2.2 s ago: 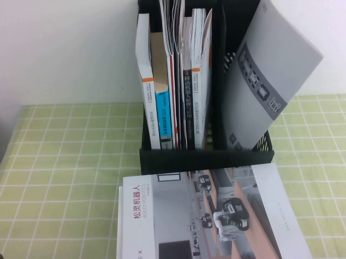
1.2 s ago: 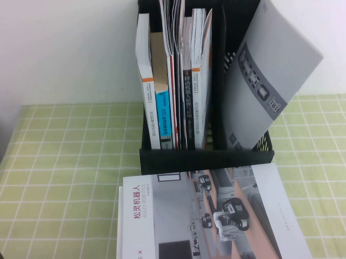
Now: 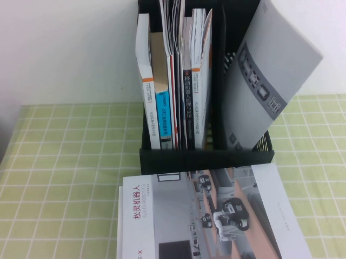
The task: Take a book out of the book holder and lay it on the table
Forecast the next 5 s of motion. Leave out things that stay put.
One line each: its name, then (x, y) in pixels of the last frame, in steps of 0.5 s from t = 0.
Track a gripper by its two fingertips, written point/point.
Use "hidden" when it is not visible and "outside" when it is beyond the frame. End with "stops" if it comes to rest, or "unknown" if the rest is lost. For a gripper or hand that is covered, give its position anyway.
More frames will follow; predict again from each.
white brochure with desert vehicle cover: (269, 73) (269, 73) (269, 73) (269, 73) (269, 73) (269, 73) (269, 73) (269, 73) (265, 73) (243, 74) (242, 73)
left gripper: outside outside (70, 147)/(65, 137) (145, 114)/(143, 105) (197, 94)/(198, 83) (211, 77)/(211, 66) (244, 59)/(246, 45) (270, 32)/(270, 16) (261, 74)/(256, 53) (239, 64)/(232, 47) (238, 63)/(232, 46)
right gripper: outside outside outside outside outside outside outside (325, 101)/(332, 88) (302, 100)/(312, 89) (258, 94)/(262, 80) (256, 94)/(245, 73)

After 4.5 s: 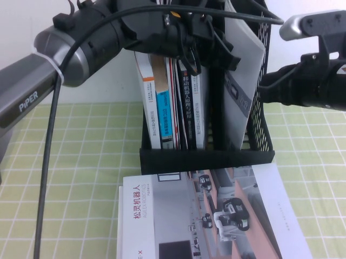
white brochure with desert vehicle cover: (243, 74) (242, 73) (247, 62) (253, 51) (230, 109) (208, 166) (185, 224) (230, 228) (228, 220) stops
left gripper: (239, 64)/(232, 47) (238, 63)/(232, 46) (231, 44)/(227, 29) (223, 26)/(222, 12) outside outside outside outside outside outside outside
right gripper: (258, 94)/(262, 80) (256, 94)/(245, 73) (256, 74)/(248, 49) (256, 54)/(251, 24) (229, 96)/(226, 74) (203, 138)/(201, 123) (176, 181)/(176, 173) (199, 195)/(200, 188) (188, 197)/(188, 189) (252, 138)/(245, 128) outside

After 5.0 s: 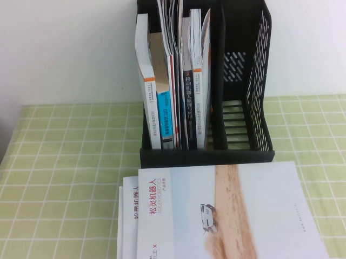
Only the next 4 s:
left gripper: outside (52, 239)/(47, 228) (58, 255)/(54, 246) outside outside outside outside outside outside

